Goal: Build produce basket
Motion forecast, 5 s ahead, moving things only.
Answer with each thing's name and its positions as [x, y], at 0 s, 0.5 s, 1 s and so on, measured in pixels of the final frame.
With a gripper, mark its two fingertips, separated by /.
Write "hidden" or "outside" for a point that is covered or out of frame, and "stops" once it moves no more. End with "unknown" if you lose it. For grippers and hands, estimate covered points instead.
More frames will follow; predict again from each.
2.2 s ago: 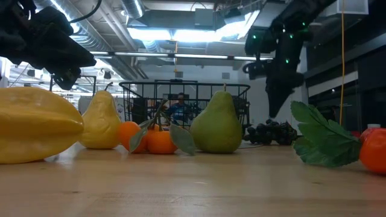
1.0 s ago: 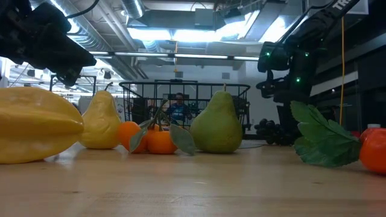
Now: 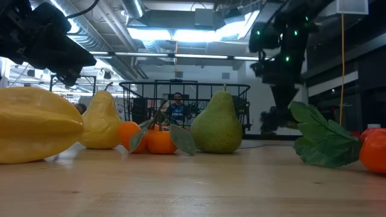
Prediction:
dark grape bunch: [280, 121] [257, 89] [233, 57] [210, 25] [210, 25] [209, 25] [207, 25] [205, 26] [200, 32] [197, 50] hidden
robot's right gripper: [270, 102]/[270, 102] [246, 53]/[246, 53] [209, 10]/[209, 10] [199, 5]/[199, 5] [199, 5]/[199, 5] [198, 5]/[198, 5] [197, 3]/[197, 3] [195, 5]/[195, 5] [189, 6]/[189, 6] [189, 10]/[189, 10] [195, 18]/[197, 22]

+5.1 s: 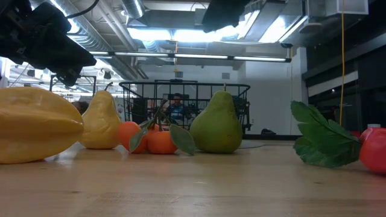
green pear: [216, 123] [216, 123] [216, 123] [216, 123] [216, 123] [216, 123] [216, 123] [216, 123] [216, 122] [207, 105] [190, 74]
robot's right gripper: [197, 18]/[199, 25] [227, 6]/[217, 23] [200, 36]/[196, 45] [211, 63]/[207, 67] [217, 75]/[214, 79] [216, 77]/[213, 82] [214, 85]/[212, 89] [213, 85]/[212, 87] [212, 85]/[212, 86] [202, 67]/[202, 67] [179, 14]/[179, 14]

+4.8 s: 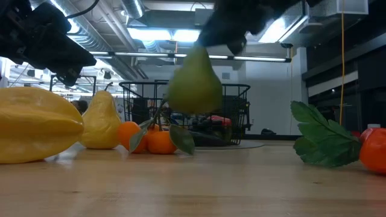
green pear: [194, 82] [184, 62] [173, 43] [162, 24] [163, 32] [165, 41] [163, 120] stops
robot's right gripper: [191, 40]/[191, 40] outside outside outside outside outside outside outside/[167, 2] outside/[259, 2] [329, 79]/[314, 89] [316, 112]/[305, 121]

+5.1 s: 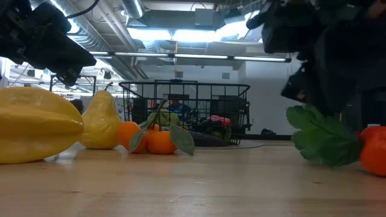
carrot with green leaves: [358, 145] [359, 143] [361, 142] [344, 119] [304, 75] [269, 35] [236, 19] [215, 20] [207, 28] [202, 32] [202, 37]
robot's right gripper: [308, 108]/[297, 117] [311, 138]/[299, 143] [305, 142]/[304, 142] [285, 116]/[285, 116] [262, 44]/[262, 44] outside outside outside [188, 2]/[188, 2] [184, 7]/[184, 7] [185, 13]/[185, 13]

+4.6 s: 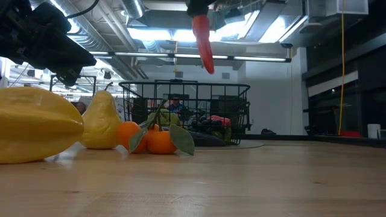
green pear: [163, 120] [163, 120] [163, 120] [163, 120] [163, 120] [163, 120] [159, 121] [154, 122] stops
carrot with green leaves: [201, 33] [203, 39] [201, 38] [192, 32] [189, 29] [188, 45] [187, 82] [185, 120] stops
robot's right gripper: [183, 8]/[183, 8] [185, 15]/[185, 15] [186, 15]/[186, 15] [178, 7]/[178, 7] [175, 4]/[175, 4] [173, 28]/[173, 28] [174, 28]/[176, 28] [175, 23]/[179, 23] outside/[169, 4] [112, 5]/[118, 13] [114, 59]/[122, 64]

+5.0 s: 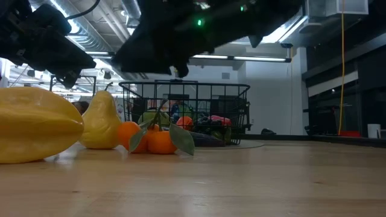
yellow pear: [101, 121] [101, 121] [101, 121] [101, 121] [101, 121] [101, 121] [101, 121] [103, 121] [103, 122] [121, 96] [153, 53]
robot's right gripper: [114, 59]/[122, 64] [108, 68]/[117, 73] [110, 70]/[118, 73] [109, 65]/[117, 70] [107, 68]/[115, 73] [108, 72]/[116, 75] [90, 81]/[99, 83] [96, 91]/[105, 92] [99, 94]/[100, 94] [102, 65]/[102, 65] [140, 22]/[140, 22]

